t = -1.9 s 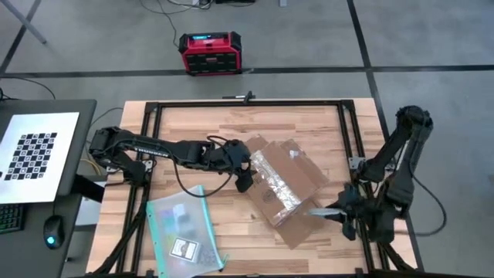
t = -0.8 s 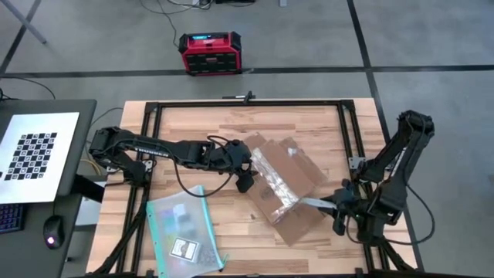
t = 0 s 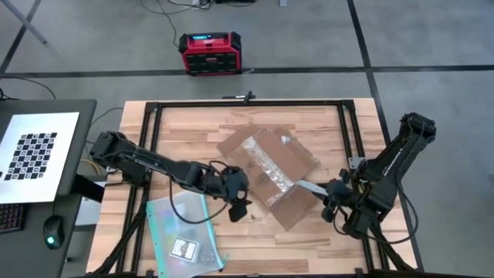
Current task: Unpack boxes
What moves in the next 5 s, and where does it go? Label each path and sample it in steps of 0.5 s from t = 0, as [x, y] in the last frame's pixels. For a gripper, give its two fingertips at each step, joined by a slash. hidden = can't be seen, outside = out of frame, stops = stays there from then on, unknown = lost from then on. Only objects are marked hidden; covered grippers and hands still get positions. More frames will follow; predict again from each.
brown cardboard box: [269, 175] [269, 175] [269, 175] [268, 174] [266, 168] [264, 163] [262, 162] [255, 164] [249, 169] [251, 173] [254, 174]
silver utility knife: [315, 188] [314, 189] [314, 191] [313, 190] [310, 185] [307, 181] [304, 179] [297, 180] [292, 186] [294, 189] [297, 191]
robot's left gripper: [249, 191]/[252, 203] [259, 196]/[262, 207] [259, 197]/[262, 208] [259, 196]/[262, 207] [259, 197]/[262, 208] [258, 183]/[259, 196] [262, 182]/[262, 194] [266, 185]/[266, 197] [264, 185]/[264, 197] [265, 187]/[264, 199] [266, 191]/[266, 203]
robot's right gripper: [313, 192]/[316, 186] [312, 190]/[314, 184] [312, 193]/[314, 187] [313, 194]/[316, 188] [307, 186]/[310, 181] [305, 185]/[309, 180] [303, 182]/[307, 177] [293, 190]/[295, 184] [294, 198]/[295, 191] [298, 202]/[298, 195] [303, 197]/[304, 191]

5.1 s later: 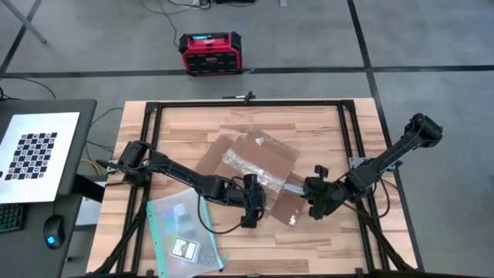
brown cardboard box: [255, 174] [248, 153] [250, 164] stops
silver utility knife: [298, 191] [306, 222] [303, 196] [286, 185] [269, 173] [265, 169] [261, 165] [261, 156] [266, 132] [269, 126] [268, 124]
robot's left gripper: [265, 190]/[266, 202] [263, 178]/[265, 190] [265, 186]/[267, 198] [267, 184]/[269, 197] [259, 162]/[262, 173] [258, 162]/[258, 169] [256, 166]/[256, 171] [254, 158]/[253, 159] [256, 131]/[256, 134] [260, 129]/[259, 131] [256, 125]/[256, 127]
robot's right gripper: [302, 200]/[302, 193] [307, 223]/[305, 216] [308, 201]/[308, 195] [301, 201]/[301, 194] [272, 180]/[272, 173] [264, 173]/[264, 167] [264, 166]/[263, 159] [263, 164]/[265, 149] [270, 141]/[273, 129] [265, 135]/[268, 121] [266, 133]/[269, 119]

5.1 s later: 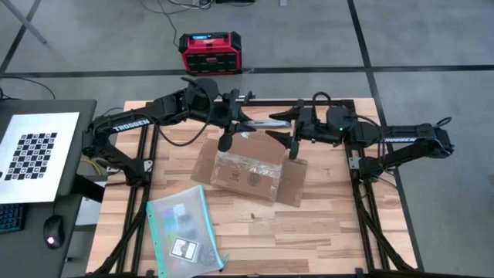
silver utility knife: [267, 124] [266, 124] [265, 124] [264, 125] [262, 126] [261, 131] [258, 137] [246, 153] [245, 153] stops
robot's left gripper: [256, 126]/[256, 129] [256, 126]/[256, 129] [256, 127]/[256, 129] [255, 129]/[254, 131] [254, 129]/[254, 132] [246, 124]/[245, 132] [220, 145]/[219, 152] [224, 155]/[222, 162] [226, 155]/[225, 162] stops
robot's right gripper: [266, 131]/[269, 117] [261, 132]/[263, 117] [262, 129]/[264, 114] [256, 131]/[258, 116] [255, 130]/[257, 122] [257, 130]/[258, 126] [252, 141]/[253, 138] [242, 152]/[243, 148] [236, 153]/[237, 150] stops

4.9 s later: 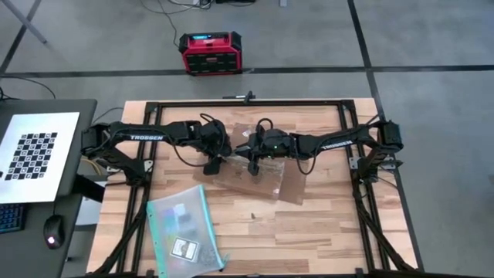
silver utility knife: [242, 153] [242, 153] [242, 153] [241, 153] [243, 155] [248, 158] [258, 158] [268, 158] [277, 158] stops
robot's right gripper: [235, 152]/[236, 149] [234, 150]/[235, 147] [235, 152]/[236, 149] [234, 154]/[235, 151] [236, 156]/[238, 153] [242, 160]/[243, 156] [255, 158]/[256, 155] [263, 163]/[264, 160] [276, 162]/[277, 158] [283, 160]/[284, 157] [280, 159]/[281, 155]

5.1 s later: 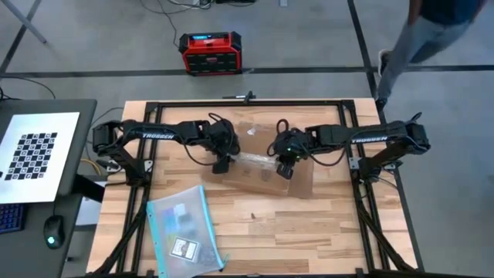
silver utility knife: [280, 157] [270, 158] [271, 158] [280, 156] [286, 155] [282, 152] [294, 154] [302, 162] [309, 174] [313, 184] [301, 186]
robot's left gripper: [235, 153]/[234, 160] [247, 153]/[246, 160] [252, 161]/[251, 167] [247, 156]/[246, 162] [245, 154]/[245, 160] [244, 153]/[244, 159] [246, 146]/[246, 153] stops
robot's right gripper: [277, 159]/[278, 156] [264, 158]/[265, 154] [265, 158]/[267, 155] [280, 159]/[282, 156] [289, 159]/[291, 156] [271, 148]/[272, 145] [290, 149]/[291, 146] [315, 150]/[317, 147] [319, 169]/[323, 166] [314, 173]/[319, 168] [300, 164]/[309, 155]

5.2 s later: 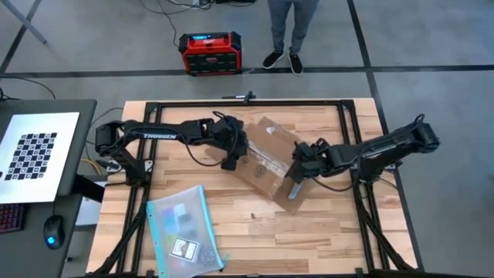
brown cardboard box: [263, 163] [267, 163] [275, 163] [265, 162] [265, 163] [264, 164] [263, 164] [264, 163] [266, 163] [268, 164] [270, 164]
robot's left gripper: [249, 146]/[247, 154] [258, 141]/[256, 148] [262, 137]/[262, 137] [262, 129]/[262, 129] [259, 133]/[259, 133] [259, 136]/[259, 136] [249, 156]/[249, 156] [249, 159]/[249, 159] [257, 148]/[257, 148] [251, 135]/[251, 135] [230, 191]/[230, 191]
robot's right gripper: [295, 162]/[303, 153] [285, 167]/[292, 158] [281, 170]/[288, 160] [287, 163]/[292, 151] [292, 176]/[295, 164] [287, 168]/[291, 157] [287, 151]/[287, 151] [298, 140]/[298, 140] [301, 147]/[303, 145] [302, 140]/[306, 130] [283, 172]/[282, 159]

